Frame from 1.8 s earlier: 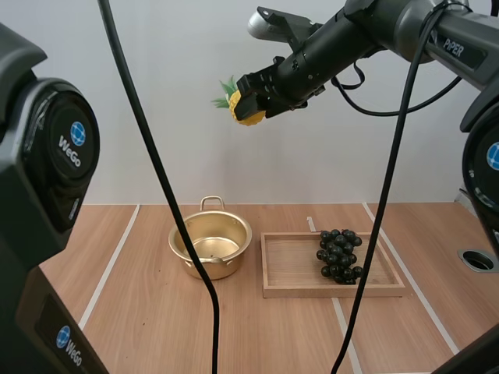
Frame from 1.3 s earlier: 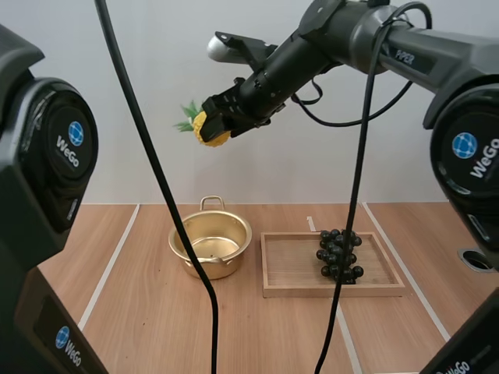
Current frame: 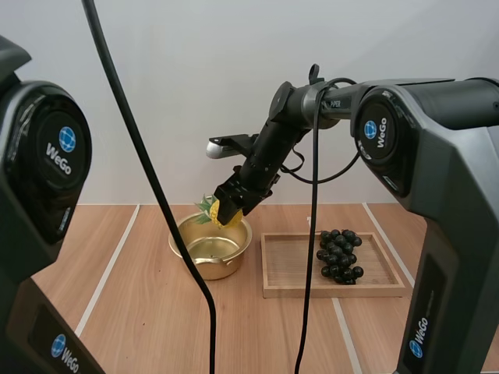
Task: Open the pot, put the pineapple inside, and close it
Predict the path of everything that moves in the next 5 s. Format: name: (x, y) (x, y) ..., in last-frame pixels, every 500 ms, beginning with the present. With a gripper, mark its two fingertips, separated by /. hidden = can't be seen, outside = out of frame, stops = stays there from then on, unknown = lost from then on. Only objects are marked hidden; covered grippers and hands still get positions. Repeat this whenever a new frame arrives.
toy pineapple: (221, 212) (213, 235) (212, 245) stops
gold pot lid with black knob: hidden hidden hidden hidden hidden hidden hidden hidden hidden (183, 11) (190, 70)
robot's left gripper: outside outside outside outside outside outside outside outside outside outside (190, 63)/(202, 69)
robot's right gripper: (221, 221)/(241, 213) (209, 244)/(229, 235) (206, 240)/(227, 228) (221, 206)/(240, 186) (258, 125)/(284, 102) (307, 66)/(344, 44) (324, 17)/outside (327, 8)/outside (328, 9)/outside stops

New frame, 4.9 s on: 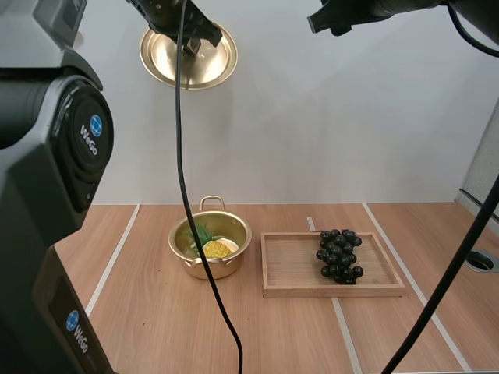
gold pot lid with black knob: (189, 55) (196, 133) (202, 183) (207, 224) (209, 228) (208, 233) stops
robot's left gripper: (187, 43)/(199, 50) (195, 121)/(206, 126) (200, 179)/(210, 184) (207, 214)/(216, 218) (207, 218)/(216, 223) (207, 226)/(216, 231) (206, 228)/(219, 236) (200, 222)/(223, 237) (191, 94)/(220, 116) outside outside
robot's right gripper: (330, 9)/outside (332, 10)/outside (332, 10)/outside (332, 10)/outside (332, 10)/outside (332, 10)/outside (332, 10)/outside (332, 10)/outside (332, 10)/outside (333, 6)/outside outside

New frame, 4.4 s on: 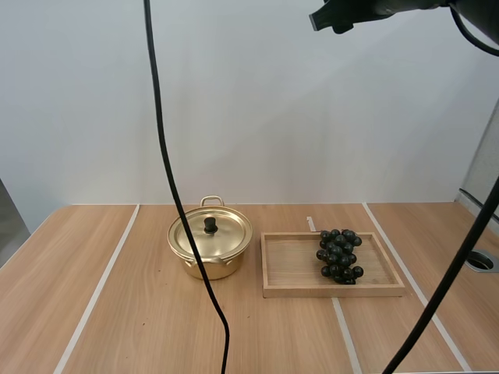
robot's left gripper: outside outside outside outside outside (15, 19)/(105, 21) (84, 149)/(148, 148) (118, 220)/(171, 222) (91, 218)/(145, 212) (111, 245)/(161, 241) (124, 264)/(163, 263)
robot's right gripper: (332, 7)/outside outside outside outside (337, 37)/(392, 34) (326, 111)/(375, 108) (321, 180)/(366, 175) (320, 222)/(363, 213) (323, 216)/(368, 212) (333, 232)/(383, 229) (332, 263)/(379, 261)

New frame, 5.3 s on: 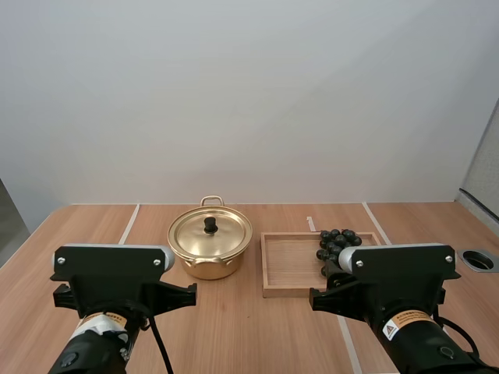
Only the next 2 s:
robot's left gripper: (144, 263)/(145, 263) (158, 266)/(158, 266) stops
robot's right gripper: (330, 268)/(377, 266) (330, 279)/(376, 276) (352, 279)/(353, 279) stops

